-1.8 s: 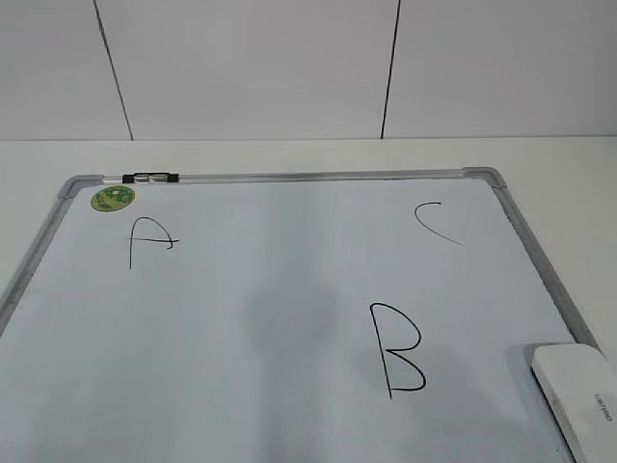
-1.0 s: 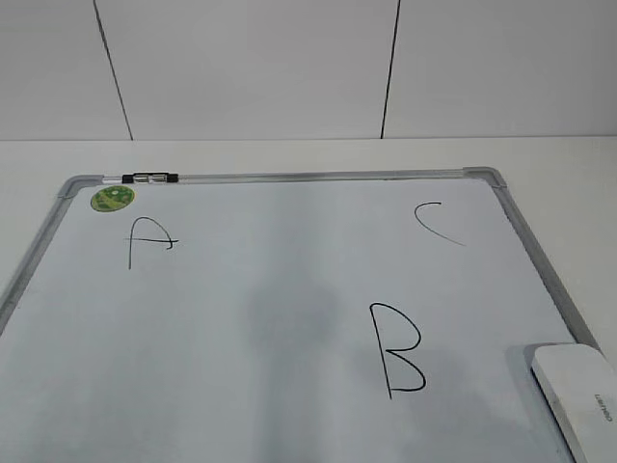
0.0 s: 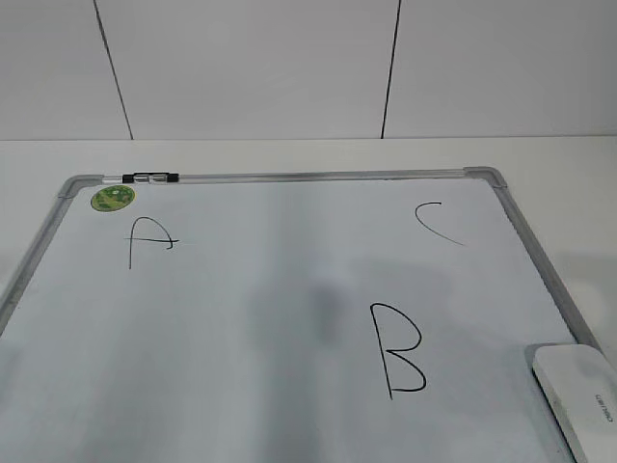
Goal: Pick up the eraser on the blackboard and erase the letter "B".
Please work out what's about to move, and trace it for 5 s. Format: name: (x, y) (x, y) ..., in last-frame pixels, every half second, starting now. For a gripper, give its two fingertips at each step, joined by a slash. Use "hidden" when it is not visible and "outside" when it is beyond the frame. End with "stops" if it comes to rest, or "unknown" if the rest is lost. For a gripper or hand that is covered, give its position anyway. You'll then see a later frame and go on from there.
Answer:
left gripper: outside outside outside (3, 267)/(0, 269) (5, 275)/(0, 277) (7, 277)/(0, 279) (14, 295)/(0, 297) (15, 301)/(0, 303) (11, 302)/(0, 304) stops

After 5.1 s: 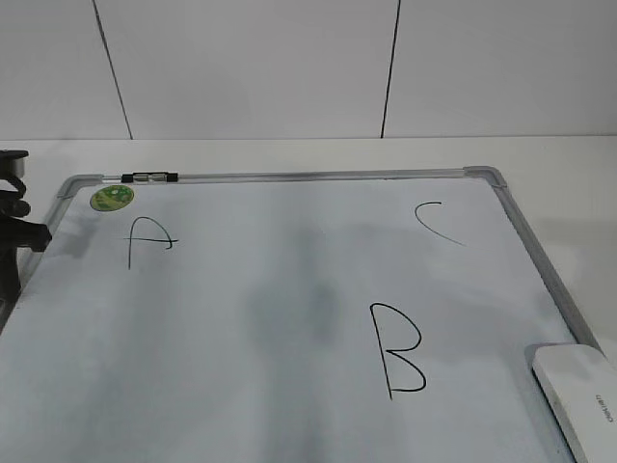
white board eraser: (596, 414) (596, 414) (596, 414) (596, 414) (596, 414) (596, 414) (596, 414) (596, 414) (596, 414) (599, 414) (599, 395)
right gripper: outside outside outside outside outside (584, 424)/(615, 415) (577, 429)/(615, 419) (565, 437)/(615, 428) (561, 443)/(615, 434) (563, 440)/(615, 430) (564, 413)/(615, 404)

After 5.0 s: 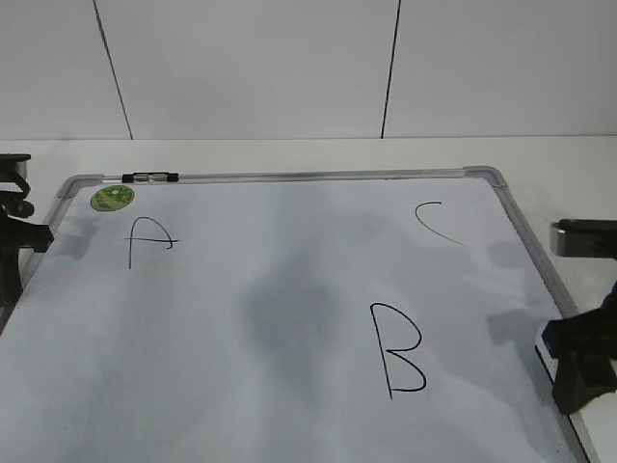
white board eraser: (599, 395) (562, 336) (489, 346) (437, 354) (305, 383) (308, 374) (379, 332) (482, 345) (494, 347) (402, 353) (359, 335)
right gripper: (564, 413)/(615, 404) (522, 342)/(607, 335) (454, 352)/(530, 340) (402, 363)/(475, 342) (269, 400)/(339, 361) (272, 390)/(342, 354) (348, 341)/(415, 319) (447, 352)/(521, 336) (458, 352)/(535, 342) (364, 359)/(439, 342) (321, 342)/(395, 325)

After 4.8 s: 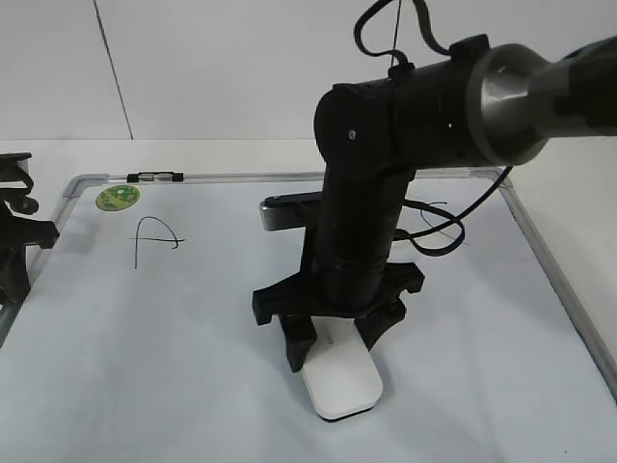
white board eraser: (335, 363) (412, 278) (505, 249) (549, 239) (536, 253) (532, 262) (531, 268) stops
left gripper: (19, 304)/(0, 304) (19, 304)/(0, 304) (19, 304)/(0, 304) (19, 304)/(0, 304) (19, 304)/(0, 304) (19, 304)/(0, 304) (19, 304)/(0, 304) (19, 304)/(0, 304) (19, 304)/(0, 304) (22, 298)/(0, 298) (26, 291)/(0, 291)
right gripper: (295, 371)/(369, 350) (376, 283)/(451, 274) (469, 254)/(544, 247) (514, 245)/(589, 239) (503, 259)/(575, 252) (500, 269)/(571, 262) (499, 275)/(569, 269) (499, 277)/(569, 272) (499, 279)/(570, 275) (496, 235)/(565, 236) (492, 183)/(560, 188)

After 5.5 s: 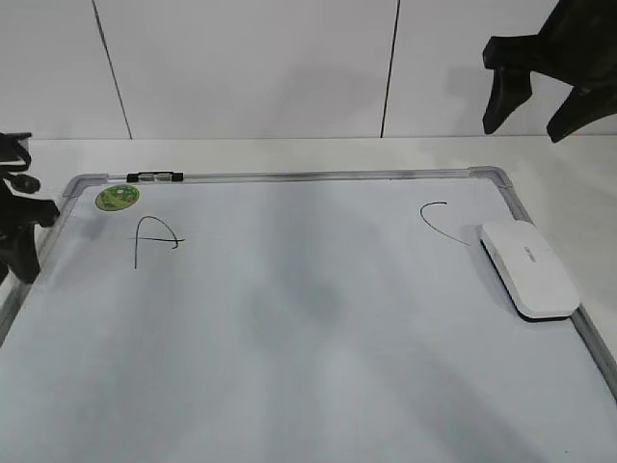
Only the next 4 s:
left gripper: (30, 284)/(0, 285) (0, 248)/(0, 251) outside outside outside outside outside outside outside
right gripper: (488, 133)/(554, 142) (526, 119)/(586, 129) (568, 127)/(615, 137) outside outside outside outside outside outside

